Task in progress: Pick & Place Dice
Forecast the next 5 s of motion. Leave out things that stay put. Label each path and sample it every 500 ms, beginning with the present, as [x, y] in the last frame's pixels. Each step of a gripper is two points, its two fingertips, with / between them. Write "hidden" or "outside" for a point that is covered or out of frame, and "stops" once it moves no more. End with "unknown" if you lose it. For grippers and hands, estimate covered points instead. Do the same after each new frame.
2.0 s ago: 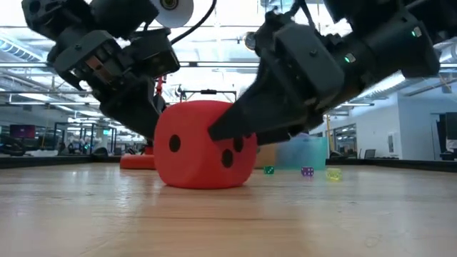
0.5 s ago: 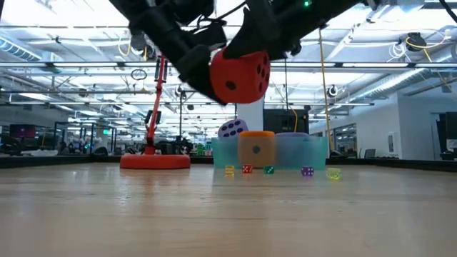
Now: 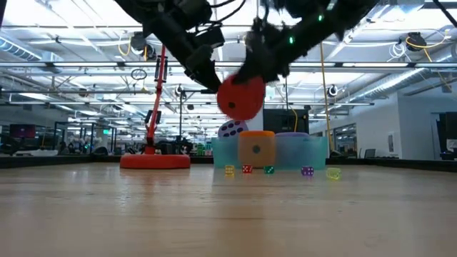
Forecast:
large red die: [241, 96] [189, 138] [193, 146] [194, 148] [196, 150] [196, 150] [196, 150] [197, 151] [193, 150] [189, 149] [195, 148]
small amber die: [229, 171] [229, 171] [229, 171] [229, 171] [229, 171] [229, 171] [229, 171] [229, 171] [229, 171] [229, 171] [244, 171]
robot's left gripper: [227, 87]/[227, 87] [225, 84]/[225, 84] [188, 47]/[188, 47] [127, 42]/[127, 42] [112, 32]/[112, 32] [121, 44]/[120, 44] stops
robot's right gripper: [230, 89]/[245, 90] [240, 100]/[255, 103] [236, 98]/[250, 101] [229, 91]/[242, 95] [229, 80]/[239, 84] [221, 73]/[225, 72] [193, 99]/[201, 92] [194, 129]/[201, 123] [194, 139]/[197, 137] [191, 144]/[193, 142] [178, 116]/[177, 118]

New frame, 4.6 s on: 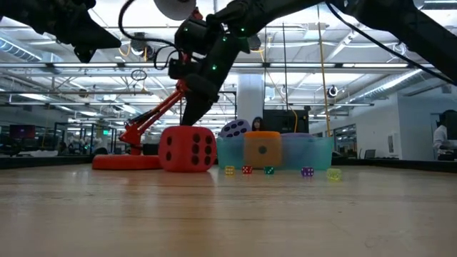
large red die: [188, 148] [197, 148] [202, 148] [200, 147] [196, 145] [198, 146] [198, 147] [193, 145] [187, 143] [187, 144] [192, 147]
small amber die: [229, 171] [248, 171] [259, 171] stops
robot's left gripper: [120, 46]/[119, 45] [119, 47]/[119, 45] [119, 47]/[118, 46] [121, 53]/[120, 52] stops
robot's right gripper: [190, 144]/[191, 143] [173, 97]/[172, 100] [197, 83]/[181, 85] [209, 110]/[188, 112] [205, 125]/[183, 122] [203, 115]/[178, 112] [183, 99]/[185, 109] [189, 110]/[198, 118] [184, 144]/[196, 151] [174, 125]/[184, 137] [181, 113]/[189, 124]

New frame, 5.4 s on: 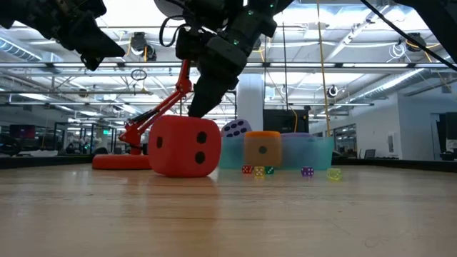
large red die: [184, 146] [182, 147] [180, 147] [180, 147] [180, 147] [180, 147] [189, 147] [204, 148] [214, 136] [224, 124] [249, 115]
robot's right gripper: [182, 113]/[184, 120] [187, 75]/[170, 77] [195, 92]/[171, 89] [181, 107]/[161, 100] [178, 128]/[159, 124] [188, 137]/[168, 141] [199, 156]/[188, 162] [222, 168]/[214, 174] [219, 168]/[211, 173] [208, 121]/[201, 131] [237, 97]/[235, 98]

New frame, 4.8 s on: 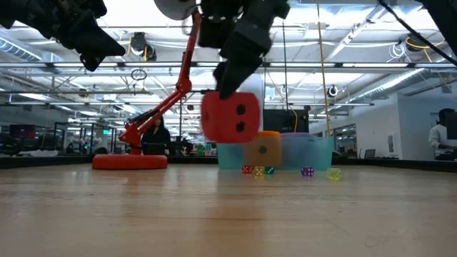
large red die: [231, 117] [276, 113] [280, 105] [281, 105] [284, 107] [284, 108] [266, 106] [217, 119] [179, 144] stops
robot's left gripper: [123, 53]/[122, 52] [126, 47]/[125, 46] [128, 51]/[127, 49] [178, 49]/[178, 49] [234, 65]/[234, 65] [267, 82]/[268, 82] [268, 77]/[268, 77] [260, 78]/[260, 78] [245, 85]/[245, 85] [174, 87]/[174, 87] [146, 113]/[146, 113]
robot's right gripper: [212, 95]/[208, 105] [266, 97]/[268, 94] [261, 99]/[264, 103] [263, 103]/[263, 107] [262, 101]/[259, 107] [269, 106]/[265, 111] [248, 90]/[246, 96] [234, 67]/[233, 80] [247, 98]/[249, 108] [228, 73]/[227, 84] [201, 90]/[206, 96]

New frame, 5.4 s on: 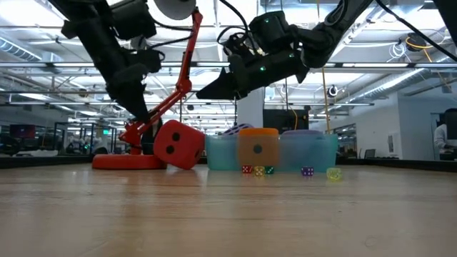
large red die: [179, 144] [180, 144] [181, 145] [181, 145] [181, 145] [181, 148] [175, 148] [174, 148] [174, 148] [176, 148] [188, 148]
robot's left gripper: [148, 121]/[148, 121] [162, 128]/[162, 128] [150, 119]/[150, 119] [160, 111]/[160, 111] [171, 124]/[171, 124] [171, 121]/[171, 121] [167, 121]/[167, 121] [167, 106]/[167, 106] [136, 112]/[136, 112] [151, 138]/[151, 138] [161, 143]/[161, 143]
robot's right gripper: [196, 90]/[196, 90] [198, 98]/[198, 98] [198, 104]/[198, 104] [195, 102]/[195, 102] [190, 99]/[190, 99] [194, 108]/[194, 108] [194, 110]/[194, 110] [195, 111]/[195, 111] stops

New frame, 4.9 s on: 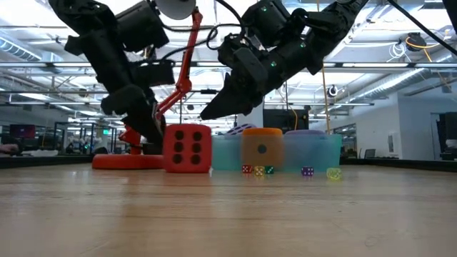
large red die: [187, 148] [191, 148] [191, 148] [192, 148] [193, 147] [194, 146] [197, 142] [199, 127] [214, 111] [239, 99] [259, 89]
robot's left gripper: [161, 144]/[161, 144] [161, 133]/[161, 133] [172, 122]/[172, 122] [178, 138]/[178, 138] [166, 138]/[166, 138] [164, 141]/[164, 141] [173, 131]/[173, 131] [189, 113]/[189, 113] [204, 97]/[204, 97] [225, 70]/[225, 70] [273, 73]/[273, 73]
robot's right gripper: [196, 112]/[196, 112] [196, 112]/[196, 112] [200, 107]/[200, 107] [207, 118]/[207, 118] [224, 136]/[224, 136] [218, 129]/[218, 129] [216, 128]/[216, 128] [202, 110]/[202, 110] [209, 98]/[209, 98] [222, 68]/[222, 68] [259, 88]/[259, 88]

